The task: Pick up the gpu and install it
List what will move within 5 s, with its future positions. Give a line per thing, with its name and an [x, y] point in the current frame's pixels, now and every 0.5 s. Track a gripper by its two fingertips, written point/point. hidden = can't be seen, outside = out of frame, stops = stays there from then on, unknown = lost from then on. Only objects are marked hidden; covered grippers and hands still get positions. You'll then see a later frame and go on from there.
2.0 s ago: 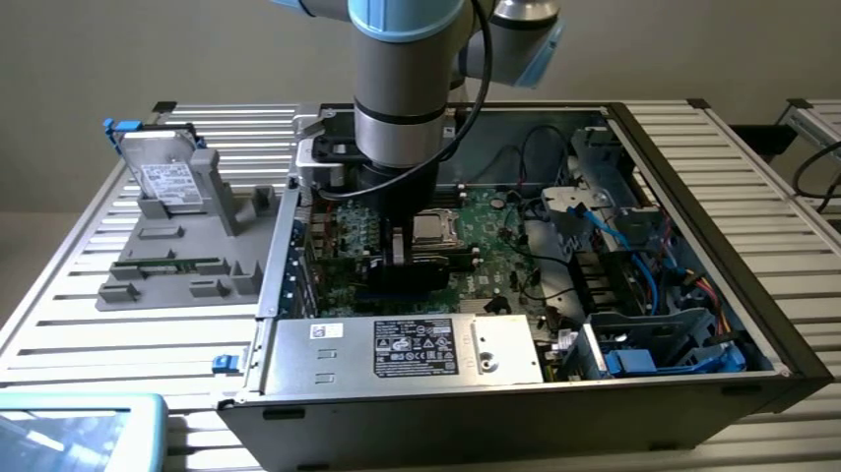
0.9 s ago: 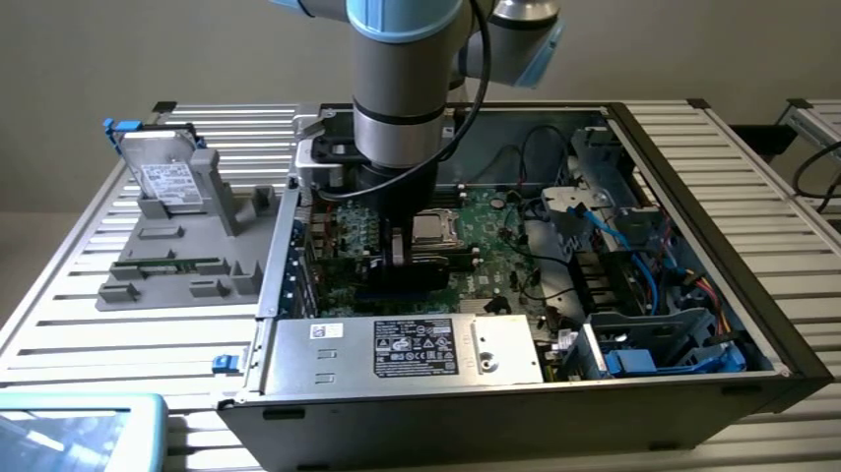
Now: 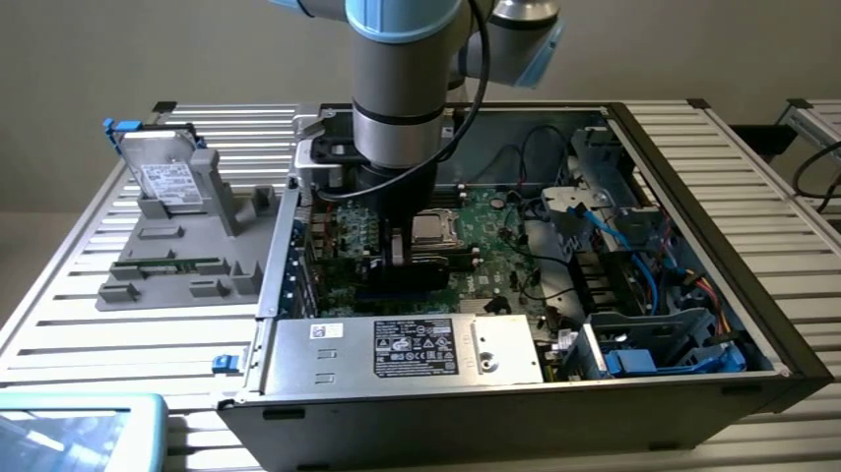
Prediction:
gripper: [390, 268]/[391, 280] [390, 268]/[390, 280] [390, 268]/[390, 280] [389, 269]/[390, 281] [389, 270]/[390, 282] [389, 270]/[390, 282] [389, 270]/[390, 282] [389, 270]/[390, 282] [389, 268]/[390, 283] [391, 259]/[393, 280] [391, 246]/[392, 268]

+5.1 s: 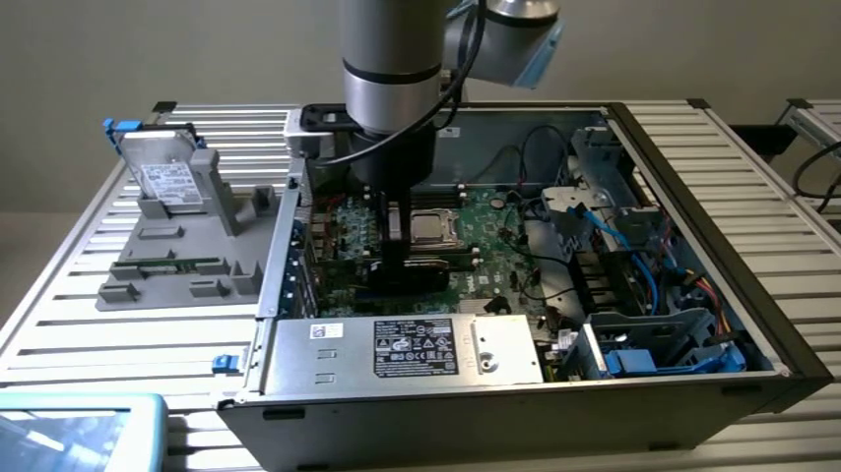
gripper: [390, 243]/[391, 265] [384, 230]/[385, 252] [378, 221]/[379, 243] [378, 221]/[379, 243] [378, 221]/[379, 243] [378, 221]/[379, 243] [378, 228]/[379, 237] [378, 232]/[378, 233] [365, 236]/[365, 238] [363, 241]/[363, 243] [366, 246]/[366, 247]

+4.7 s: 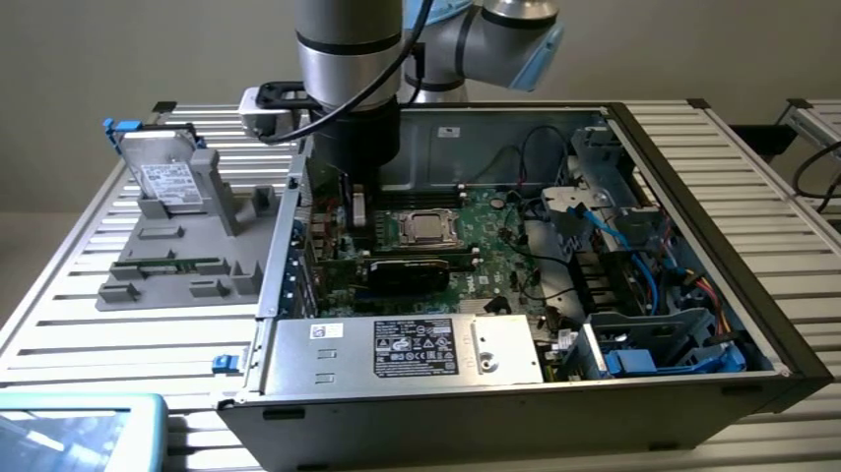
gripper: [364, 243]/[364, 244] [369, 248]/[369, 249] [368, 252]/[368, 253] [363, 253]/[363, 254] [364, 253]/[364, 254] [365, 256]/[365, 257] [365, 259]/[365, 260] [365, 253]/[365, 254] [376, 250]/[376, 251] [391, 250]/[391, 251] [390, 254]/[390, 255]

